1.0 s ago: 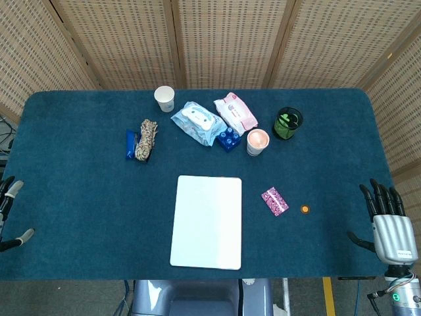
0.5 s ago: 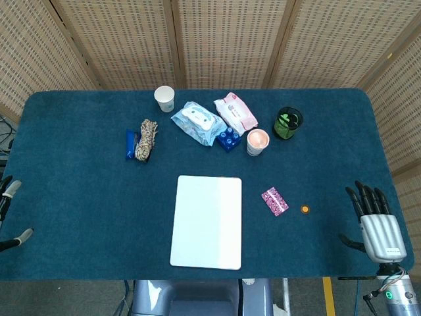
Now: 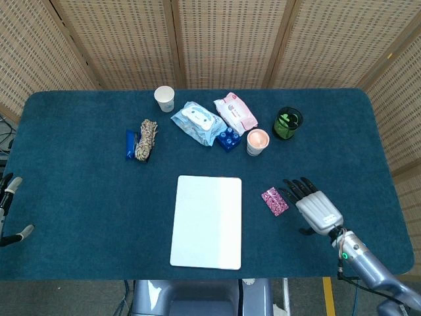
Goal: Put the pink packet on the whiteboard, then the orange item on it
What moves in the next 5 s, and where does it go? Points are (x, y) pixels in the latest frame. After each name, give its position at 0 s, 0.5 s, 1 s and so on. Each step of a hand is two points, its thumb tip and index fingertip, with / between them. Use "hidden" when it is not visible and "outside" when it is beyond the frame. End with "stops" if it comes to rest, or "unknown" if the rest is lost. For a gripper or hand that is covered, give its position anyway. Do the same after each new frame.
pink patterned packet: (275, 201) (275, 201) (275, 201) (275, 201) (275, 201) (275, 203) (258, 204) (227, 214) (200, 200) (195, 196) (195, 196)
right robot hand: (300, 230)/(279, 188) (282, 211)/(257, 178) (281, 210)/(262, 181) (282, 211)/(264, 186) (280, 210)/(264, 186) (278, 207)/(264, 188) (262, 210)/(246, 188) (231, 219)/(215, 198) (227, 223)/(206, 189) (267, 215)/(252, 184) (301, 215)/(294, 192)

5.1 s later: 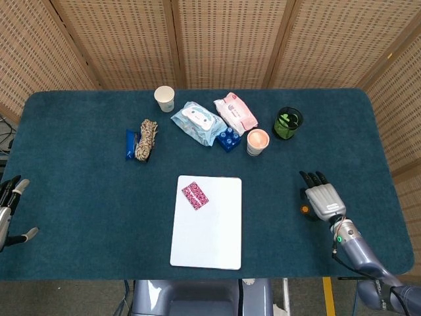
small orange disc: (305, 209) (305, 209) (305, 209) (305, 209) (305, 210) (299, 209) (264, 198) (210, 199) hidden hidden hidden
left robot hand: (38, 228)/(28, 180) (38, 229)/(29, 180) (38, 229)/(29, 180) (38, 229)/(29, 181) (38, 229)/(29, 181) (38, 229)/(29, 181) (36, 228)/(27, 179) (38, 226)/(29, 177) (35, 224)/(25, 175) stops
right robot hand: (307, 216)/(302, 194) (308, 216)/(304, 200) (307, 214)/(303, 200) (307, 213)/(304, 204) (307, 214)/(303, 205) (301, 214)/(297, 204) (266, 202)/(261, 192) (212, 203)/(206, 192) (194, 201)/(187, 189) (197, 199)/(191, 188) (200, 200)/(188, 179)

